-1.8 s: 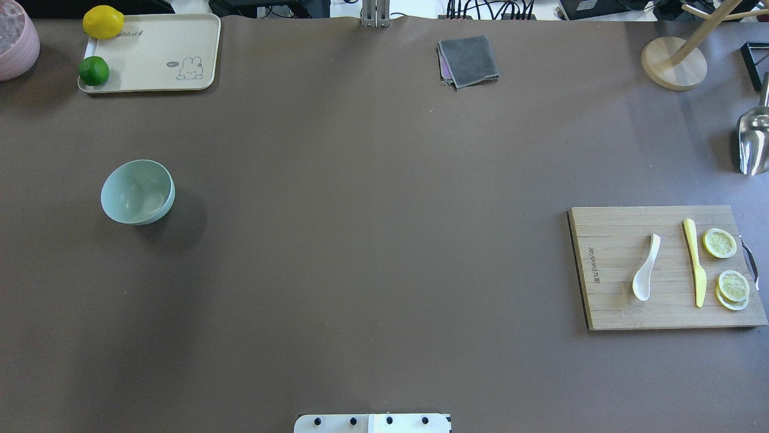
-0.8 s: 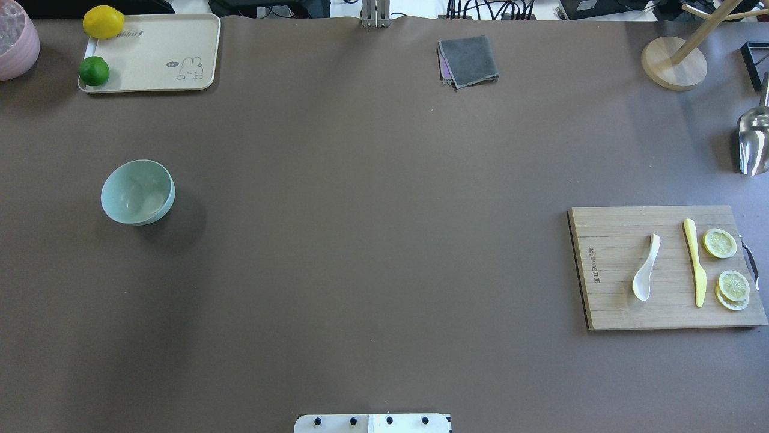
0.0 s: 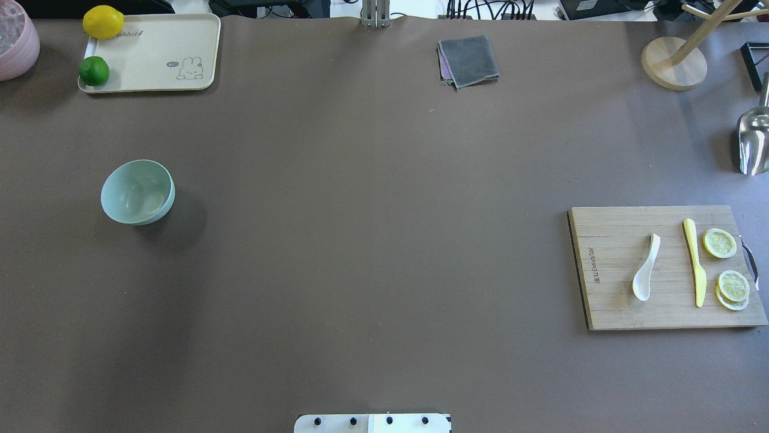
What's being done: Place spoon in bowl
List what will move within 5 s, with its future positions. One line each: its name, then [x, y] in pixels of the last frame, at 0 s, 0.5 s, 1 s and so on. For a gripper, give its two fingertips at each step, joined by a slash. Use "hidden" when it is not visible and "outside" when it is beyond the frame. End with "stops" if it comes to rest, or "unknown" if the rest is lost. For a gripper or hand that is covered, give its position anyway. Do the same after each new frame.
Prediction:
light green bowl: [137, 192] [137, 192] [137, 192] [137, 192] [137, 192] [137, 192] [141, 192] [178, 184] [216, 175] [293, 191] [357, 221]
robot's left gripper: outside outside outside outside outside/[36, 174] [66, 173]/[104, 185] [94, 175]/[126, 186] [115, 179]/[123, 181] [154, 172]/[155, 172] [263, 195]/[264, 194] [333, 231]/[334, 231]
robot's right gripper: outside outside outside outside outside outside outside outside outside [692, 184]/[740, 191] [655, 227]/[704, 233]

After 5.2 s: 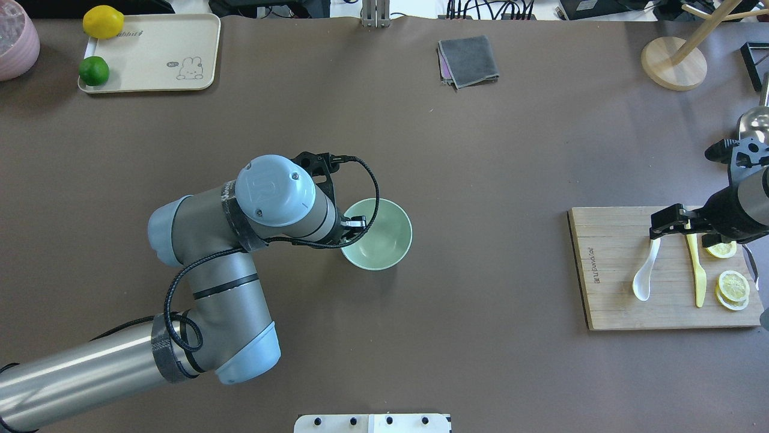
white ceramic spoon: [645, 271] [645, 271] [645, 271] [643, 271] [640, 271] [637, 272] [571, 251] [458, 241] [405, 233] [394, 229] [391, 233]
robot's left gripper: [340, 239]/[342, 238] [348, 243]/[349, 243] [341, 244]/[358, 242] [322, 242]/[368, 236] [322, 242]/[368, 236] [321, 239]/[367, 233] [266, 217]/[314, 214] [169, 182]/[216, 188] [106, 162]/[150, 174] stops
robot's right gripper: [653, 234]/[702, 241] [649, 237]/[692, 247] [639, 242]/[680, 255] [627, 253]/[663, 264] [632, 257]/[656, 264] [636, 257]/[644, 260] [585, 231]/[592, 233] [451, 220]/[459, 223] [399, 210]/[407, 213] [397, 202]/[405, 205] [379, 196]/[419, 211]

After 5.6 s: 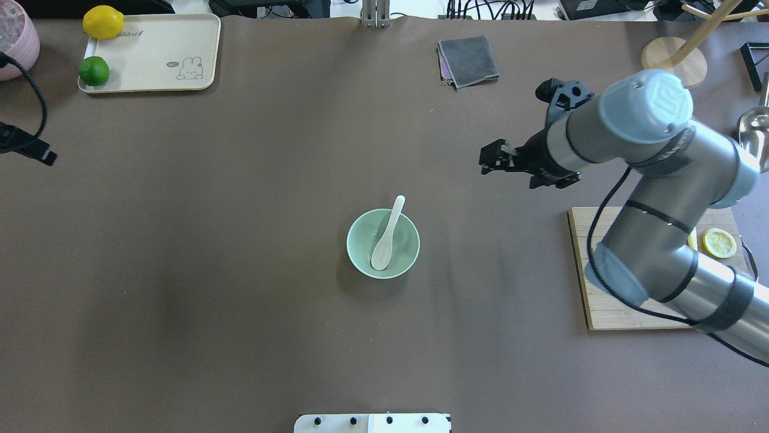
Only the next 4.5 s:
robot's left gripper: [4, 144]/[49, 159] outside outside outside outside outside outside outside outside outside
robot's right gripper: [489, 169]/[533, 181] [682, 156]/[727, 157] outside outside outside outside outside stops

